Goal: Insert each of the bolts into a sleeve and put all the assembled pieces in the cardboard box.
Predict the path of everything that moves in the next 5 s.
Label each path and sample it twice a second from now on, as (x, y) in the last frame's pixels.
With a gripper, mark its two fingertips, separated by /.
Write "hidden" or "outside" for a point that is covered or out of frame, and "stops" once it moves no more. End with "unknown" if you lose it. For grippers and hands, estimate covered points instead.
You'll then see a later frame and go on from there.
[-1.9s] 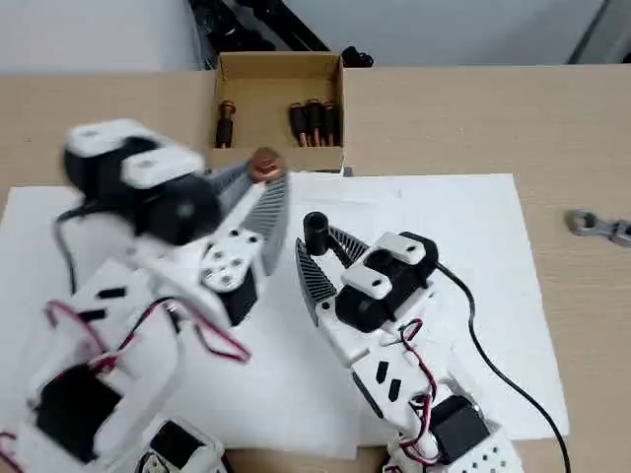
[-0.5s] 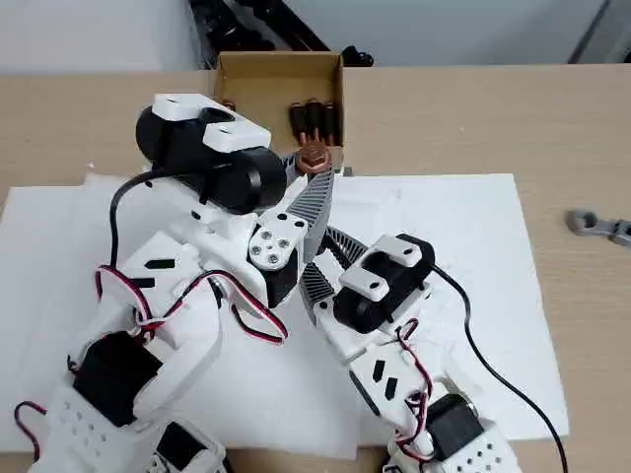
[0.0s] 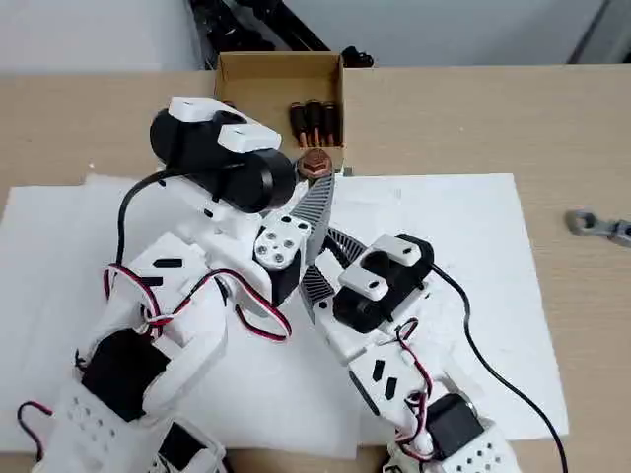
copper hex bolt: (315, 182) (288, 173) (284, 167) (300, 176) (304, 178) (306, 180) (311, 182) (311, 186) hidden (336, 209) (323, 144)
black cylindrical sleeve: (314, 234) (314, 234) (314, 234) (314, 234) (314, 234) (314, 234) (315, 234) (315, 234) hidden (335, 214) (321, 155)
left gripper: (304, 160)/(334, 172) (276, 154)/(306, 162) (266, 145)/(301, 154) (286, 154)/(318, 164) (291, 155)/(323, 166) (294, 158)/(325, 169) (299, 161)/(329, 170) (299, 166)/(329, 173) (303, 176)/(335, 185) (267, 172)/(297, 179) (185, 183)/(195, 185)
right gripper: (296, 239)/(323, 227) (296, 239)/(323, 227) (296, 238)/(323, 227) (296, 239)/(323, 227) (296, 239)/(323, 227) (295, 240)/(323, 227) (297, 239)/(324, 226) (297, 239)/(324, 226) (299, 245)/(327, 230) (310, 228)/(338, 217) (300, 157)/(330, 149)

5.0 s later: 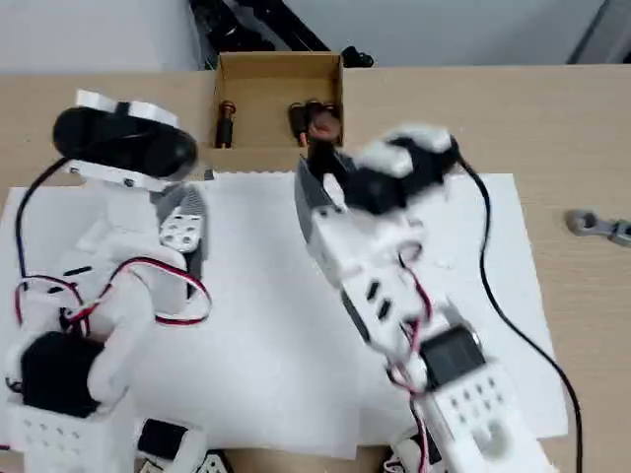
copper hex bolt: (323, 144) hidden hidden (286, 123) (278, 134) (270, 146) hidden hidden hidden hidden hidden
black cylindrical sleeve: (321, 155) (303, 87) (300, 95) (295, 114) (282, 133) (267, 147) (261, 151) stops
left gripper: (185, 183)/(195, 185) (112, 214)/(123, 214) (115, 227)/(126, 227) (115, 227)/(126, 227) (116, 228)/(126, 228) (116, 228)/(126, 228) (117, 231)/(128, 230) (122, 243)/(132, 242) (125, 258)/(134, 257) (126, 273)/(136, 272) (128, 289)/(138, 288)
right gripper: (300, 157)/(330, 149) (282, 83)/(314, 82) (284, 98)/(312, 95) (287, 110)/(315, 105) (290, 102)/(317, 98) (308, 95)/(328, 91) (354, 145)/(364, 142) (407, 253)/(416, 251) (408, 279)/(416, 278) (396, 286)/(403, 285) (383, 293)/(391, 291)

